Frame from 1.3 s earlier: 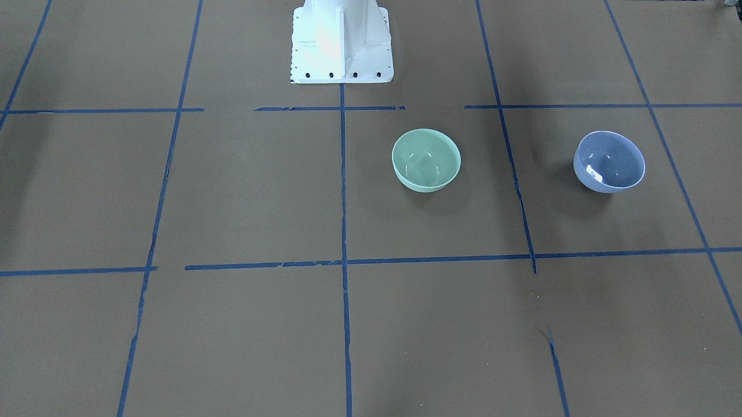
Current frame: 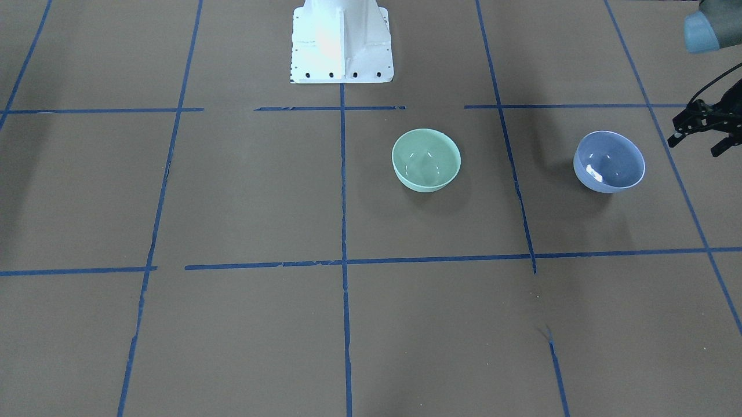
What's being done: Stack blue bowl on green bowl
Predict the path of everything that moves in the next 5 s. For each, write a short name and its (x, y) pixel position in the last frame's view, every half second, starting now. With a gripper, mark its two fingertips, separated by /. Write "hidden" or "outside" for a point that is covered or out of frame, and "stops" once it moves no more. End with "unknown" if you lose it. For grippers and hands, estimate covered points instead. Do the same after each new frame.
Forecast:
blue bowl: (609, 162) (609, 162) (603, 157) (593, 150) (584, 142) (511, 142) (433, 144) (431, 148) (428, 152) stops
robot's left gripper: (713, 153)/(672, 144) (668, 164)/(631, 160) (643, 165)/(633, 164) (636, 162)/(634, 162) (616, 139)/(614, 139) (518, 129)/(516, 129) (464, 138)/(463, 138) (458, 142)/(457, 142) (457, 142)/(455, 143) (491, 141)/(457, 146) (621, 157)/(576, 150)

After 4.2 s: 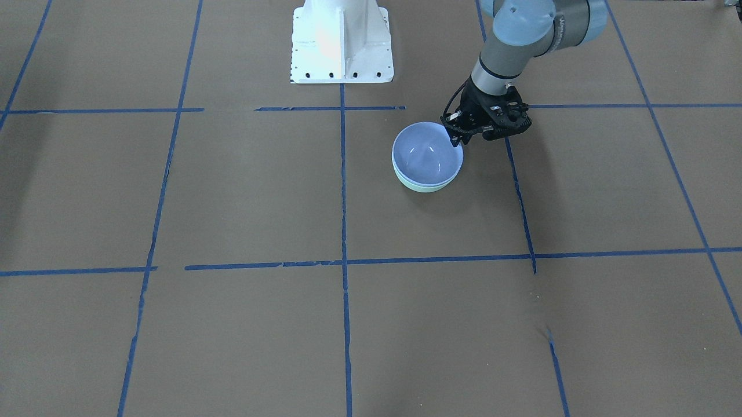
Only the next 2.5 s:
robot's left gripper: (465, 140)/(448, 144) (528, 148)/(488, 148) (696, 152)/(649, 142) outside outside outside

